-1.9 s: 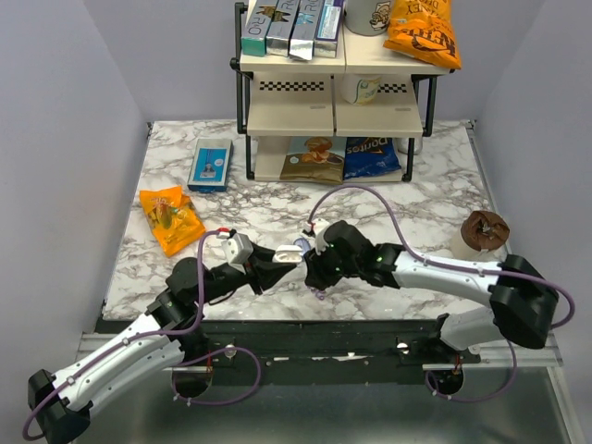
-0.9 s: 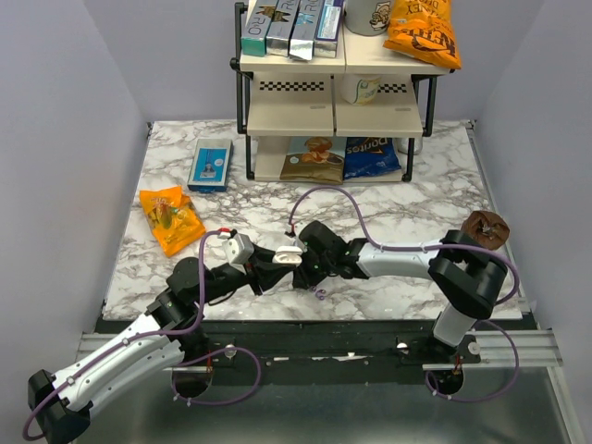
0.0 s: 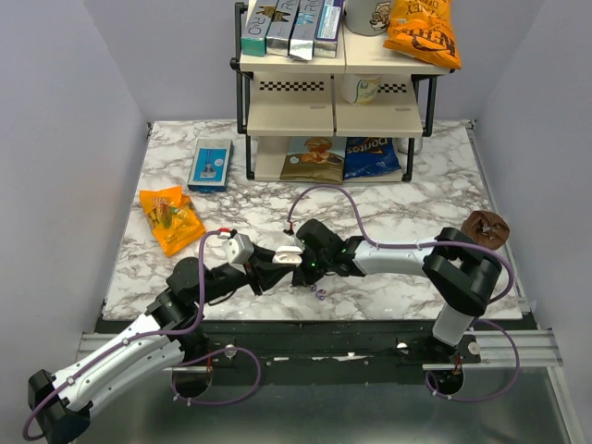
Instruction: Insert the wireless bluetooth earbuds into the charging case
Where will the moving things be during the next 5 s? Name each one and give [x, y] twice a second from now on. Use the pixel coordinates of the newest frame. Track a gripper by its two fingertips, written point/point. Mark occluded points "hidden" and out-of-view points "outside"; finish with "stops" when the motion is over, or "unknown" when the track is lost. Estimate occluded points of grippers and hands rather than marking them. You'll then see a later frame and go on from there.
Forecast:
white charging case: [289, 254] [289, 254] [290, 254] [301, 238] [297, 230] [292, 235] stops
white earbud: [296, 287] hidden hidden hidden [338, 278] [338, 279] [338, 279] [338, 279] [337, 279] [345, 275] [349, 274]
robot's left gripper: [293, 257]/[296, 264] [293, 258]/[297, 265] [293, 257]/[297, 264] [304, 240]/[308, 246] [300, 232]/[305, 238] [294, 237]/[299, 242] stops
robot's right gripper: [294, 284]/[294, 284] [297, 283]/[297, 283] [313, 261]/[313, 261] [358, 227]/[358, 227] [344, 259]/[352, 257] [336, 276]/[343, 276] [338, 282]/[344, 282] [336, 278]/[343, 278] [339, 277]/[341, 277] [344, 274]/[344, 274] [350, 267]/[350, 267]

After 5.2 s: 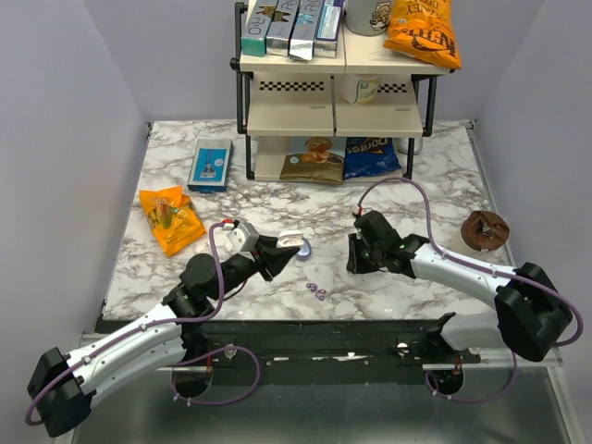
white charging case: [290, 239] [290, 239] [289, 240] [289, 240] [298, 242] [307, 245] [314, 251] [321, 258] stops
white earbud: [350, 273] [352, 278] [352, 276] [351, 272] [346, 260] [343, 252] hidden hidden hidden hidden hidden
robot's left gripper: [295, 240]/[299, 246] [294, 241]/[299, 247] [293, 240]/[298, 246] [293, 240]/[298, 246] [297, 242]/[301, 247] [314, 250]/[316, 258] [324, 262]/[324, 269] [328, 263]/[328, 270] [330, 264]/[329, 270] [332, 261]/[330, 267] [332, 260]/[331, 266]
robot's right gripper: [348, 267]/[354, 266] [352, 277]/[358, 278] [351, 270]/[356, 271] [353, 269]/[354, 269] [351, 242]/[352, 242] [361, 250]/[362, 249] [356, 263]/[357, 261] [350, 266]/[350, 264] [341, 265]/[341, 263] [338, 261]/[339, 260] [339, 258]/[339, 257]

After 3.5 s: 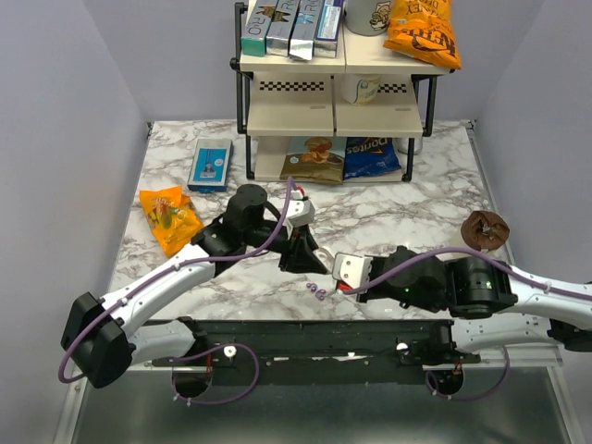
robot's right gripper: [349, 266]/[350, 264] [340, 265]/[340, 264] [338, 261]/[339, 259] [339, 258]/[339, 257] [340, 258]/[340, 257] [339, 257]/[339, 256] [337, 255]/[337, 254] stops

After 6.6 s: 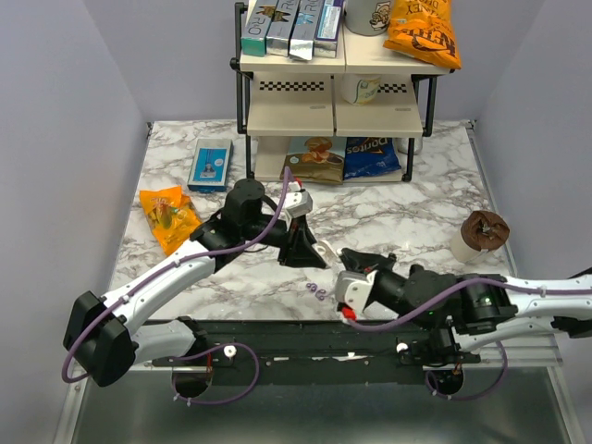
white charging case: [325, 252] [308, 251] [290, 252] [290, 253] [291, 253] [291, 253] [291, 253] [290, 251] stops
white earbud: [339, 252] hidden hidden hidden hidden hidden [314, 242] stops
robot's left gripper: [327, 257]/[326, 264] [310, 251]/[313, 257] [293, 256]/[296, 262] [292, 258]/[295, 264] [292, 259]/[296, 265] [293, 259]/[296, 265] [293, 259]/[297, 265] [293, 257]/[296, 263] stops
robot's right gripper: [341, 252]/[342, 251] [356, 242]/[356, 242] [342, 252]/[342, 251] [334, 252]/[335, 251] [321, 243]/[322, 242] [320, 246]/[320, 245] [322, 250]/[327, 244] [312, 231]/[321, 228] [311, 233]/[320, 235] [310, 238]/[318, 240] [309, 240]/[317, 241]

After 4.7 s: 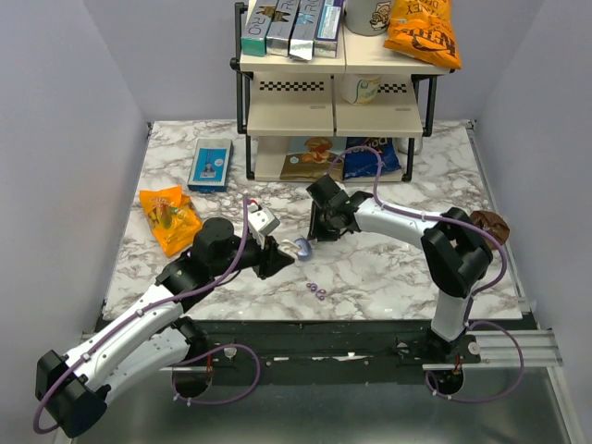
robot's right gripper: [309, 238]/[317, 240] [310, 240]/[317, 241] [313, 245]/[319, 246] [318, 242]/[326, 243] [308, 236]/[316, 235] [314, 251]/[314, 251] [306, 247]/[307, 247] [304, 245]/[307, 245] [313, 238]/[320, 238] [310, 240]/[318, 239] [316, 239]/[318, 238]

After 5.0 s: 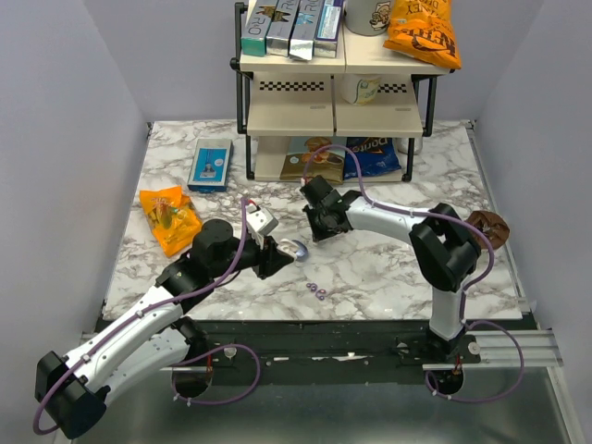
white earbud: [314, 243] hidden [327, 246] hidden hidden hidden hidden hidden hidden hidden hidden
robot's right gripper: [316, 239]/[318, 238] [330, 246]/[337, 239] [328, 229]/[339, 223] [325, 252]/[334, 247] [323, 253]/[333, 248] [323, 251]/[333, 245] [324, 248]/[334, 242] [327, 244]/[336, 239] [331, 242]/[337, 239] [333, 240]/[335, 239] [336, 232]/[336, 232]

